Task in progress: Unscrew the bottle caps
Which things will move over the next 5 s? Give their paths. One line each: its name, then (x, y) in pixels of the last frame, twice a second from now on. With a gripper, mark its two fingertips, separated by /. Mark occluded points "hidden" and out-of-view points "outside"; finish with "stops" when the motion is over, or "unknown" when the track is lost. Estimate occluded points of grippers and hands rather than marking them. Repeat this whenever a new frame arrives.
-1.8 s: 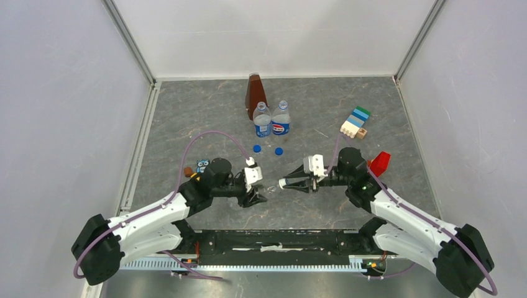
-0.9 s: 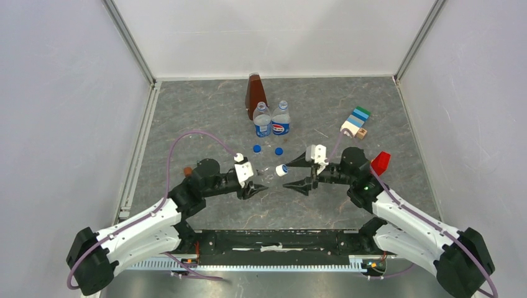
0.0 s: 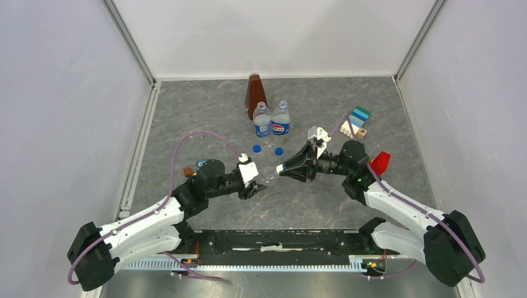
clear plastic bottle: (265, 176) (271, 188) (268, 182) (269, 172) (273, 165) (274, 162) (276, 162) (278, 166) (279, 170) stops
white and blue bottle cap: (281, 169) (289, 183) (285, 179) (284, 165) (288, 153) (288, 149) (291, 149) (292, 152) (293, 156) (293, 161) (294, 161)
robot's left gripper: (263, 175)/(267, 186) (270, 185)/(272, 196) (269, 191)/(270, 202) (265, 168)/(270, 179) (274, 163)/(281, 173) (275, 161)/(282, 170) (276, 161)/(283, 170) (279, 162)/(286, 172) (285, 174)/(286, 184) (288, 180)/(288, 191) (281, 171)/(286, 182)
robot's right gripper: (280, 171)/(280, 166) (289, 186)/(289, 178) (290, 191)/(289, 182) (284, 167)/(290, 148) (285, 154)/(289, 144) (284, 151)/(288, 141) (284, 149)/(286, 142) (285, 146)/(286, 143) (283, 158)/(283, 153) (290, 173)/(289, 158) (291, 156)/(294, 143)

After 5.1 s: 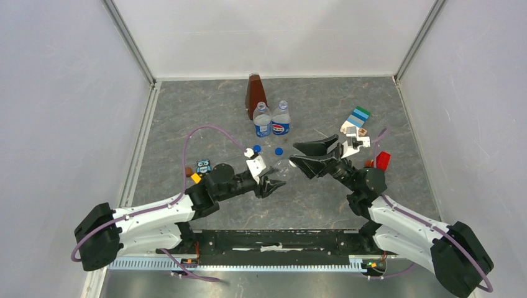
clear plastic bottle: (278, 170) (279, 168) (279, 167) (279, 167) (279, 167) (280, 168) (282, 174) (281, 172) (280, 170) (279, 180) (277, 181)
white and blue bottle cap: (294, 161) (293, 155) (293, 154) (293, 154) (294, 153) (294, 154) (297, 161) (297, 158) (297, 156) (299, 170) (297, 173)
robot's left gripper: (280, 170)/(285, 181) (279, 167)/(286, 177) (279, 167)/(286, 177) (279, 167)/(286, 177) (279, 167)/(286, 177) (281, 168)/(286, 178) (290, 177)/(292, 189) (284, 173)/(288, 185) (284, 171)/(289, 183) (290, 186)/(288, 198) (291, 189)/(288, 201)
robot's right gripper: (290, 155)/(294, 143) (284, 151)/(288, 145) (285, 148)/(288, 143) (284, 149)/(287, 144) (284, 149)/(286, 145) (283, 150)/(285, 146) (286, 160)/(286, 153) (285, 158)/(286, 148) (285, 155)/(286, 149) (285, 175)/(283, 165) (289, 178)/(286, 165)

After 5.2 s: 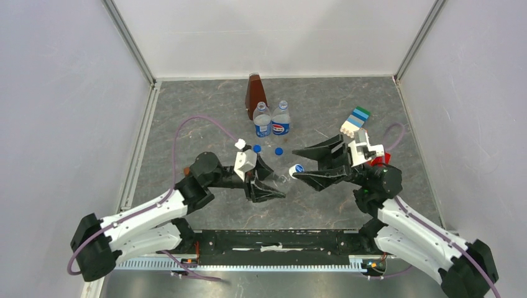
white and blue bottle cap: (296, 171) (296, 163) (295, 161) (297, 158) (299, 157) (301, 159) (298, 162) (293, 167) (288, 173) stops
robot's left gripper: (287, 182)/(286, 195) (281, 174)/(286, 186) (278, 169)/(284, 181) (279, 168)/(285, 179) (280, 166)/(287, 178) (290, 175)/(291, 188) (290, 195)/(286, 207) (272, 171)/(277, 182) (264, 172)/(268, 185) (263, 170)/(267, 182) (265, 168)/(269, 180)
robot's right gripper: (293, 170)/(293, 150) (286, 158)/(291, 145) (285, 156)/(289, 147) (289, 157)/(290, 151) (291, 155)/(291, 149) (291, 164)/(290, 156) (291, 187)/(287, 178) (292, 158)/(295, 142) (288, 170)/(291, 156) (288, 176)/(289, 164) (288, 173)/(288, 167)

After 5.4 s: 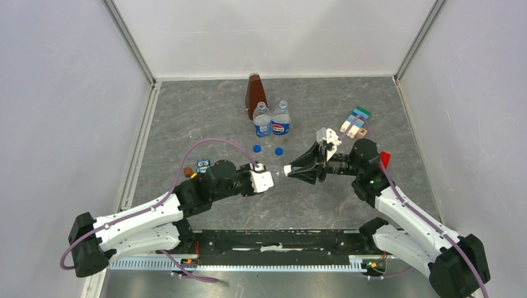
clear plastic bottle: (269, 176) (269, 176) (267, 178) (264, 179) (260, 175) (259, 171) (259, 170) (260, 174) (260, 175) (258, 172) (260, 169)
white and blue bottle cap: (288, 170) (288, 171) (286, 173) (282, 175) (278, 170) (278, 166) (277, 166) (278, 169) (277, 169) (274, 165) (275, 160)
robot's left gripper: (265, 168)/(269, 181) (265, 168)/(269, 181) (264, 173)/(267, 185) (262, 179)/(263, 191) (258, 171)/(261, 184) (258, 165)/(262, 178) (258, 165)/(261, 178) (260, 168)/(263, 181) (261, 182)/(263, 194) (260, 170)/(263, 183) (268, 162)/(273, 175)
robot's right gripper: (288, 174)/(289, 164) (288, 171)/(289, 166) (287, 177)/(287, 171) (282, 178)/(281, 172) (279, 179)/(279, 165) (277, 176)/(278, 160) (277, 166)/(277, 163) (277, 166)/(277, 162) (273, 178)/(272, 174) (275, 177)/(279, 154) (273, 170)/(279, 151)

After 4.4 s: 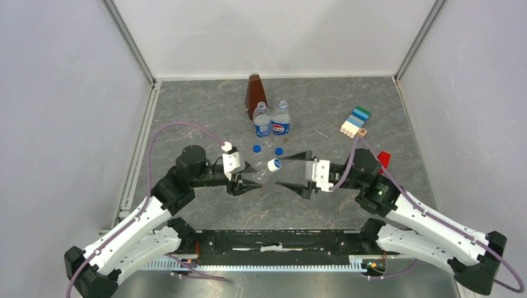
clear plastic bottle: (258, 173) (259, 169) (263, 166) (266, 164) (267, 164) (268, 165) (268, 176) (268, 194) (273, 195) (270, 173) (276, 167)
white and blue bottle cap: (274, 165) (275, 161) (277, 155) (280, 151) (280, 150) (281, 152) (283, 166) (285, 188) (289, 193) (287, 166) (290, 154)
robot's left gripper: (260, 172)/(262, 185) (266, 162)/(271, 175) (269, 160)/(276, 171) (270, 158)/(278, 169) (271, 160)/(279, 171) (271, 159)/(279, 170) (280, 175)/(281, 189) (283, 195)/(278, 208) (285, 200)/(278, 213) (280, 169)/(283, 183) (278, 163)/(285, 175)
robot's right gripper: (275, 179)/(277, 157) (273, 171)/(279, 152) (276, 160)/(280, 146) (274, 153)/(277, 144) (271, 148)/(274, 142) (270, 148)/(272, 141) (272, 172)/(270, 163) (276, 200)/(269, 190) (282, 212)/(271, 199) (283, 174)/(283, 154) (278, 152)/(280, 144)

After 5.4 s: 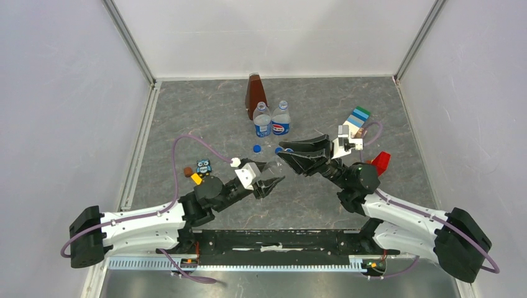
clear plastic bottle: (274, 166) (269, 166) (267, 167) (268, 166) (270, 167) (272, 167) (272, 167) (271, 168) (268, 174) (265, 172) (275, 171)
white and blue bottle cap: (287, 152) (284, 154) (282, 156) (284, 153) (286, 154) (286, 154) (286, 153) (286, 155) (285, 166) (280, 165) (291, 159)
robot's left gripper: (277, 162)/(284, 174) (273, 162)/(279, 174) (277, 168)/(279, 181) (278, 165)/(282, 177) (278, 164)/(283, 176) (278, 164)/(283, 176) (277, 163)/(283, 176) (278, 166)/(283, 179) (284, 185)/(280, 198) (278, 173)/(278, 187) (281, 169)/(286, 181)
robot's right gripper: (277, 150)/(279, 143) (274, 153)/(275, 146) (273, 159)/(273, 150) (269, 155)/(270, 146) (270, 157)/(272, 143) (271, 152)/(274, 139) (271, 150)/(273, 141) (271, 155)/(272, 146) (273, 185)/(268, 174) (288, 177)/(286, 153) (279, 155)/(282, 140)

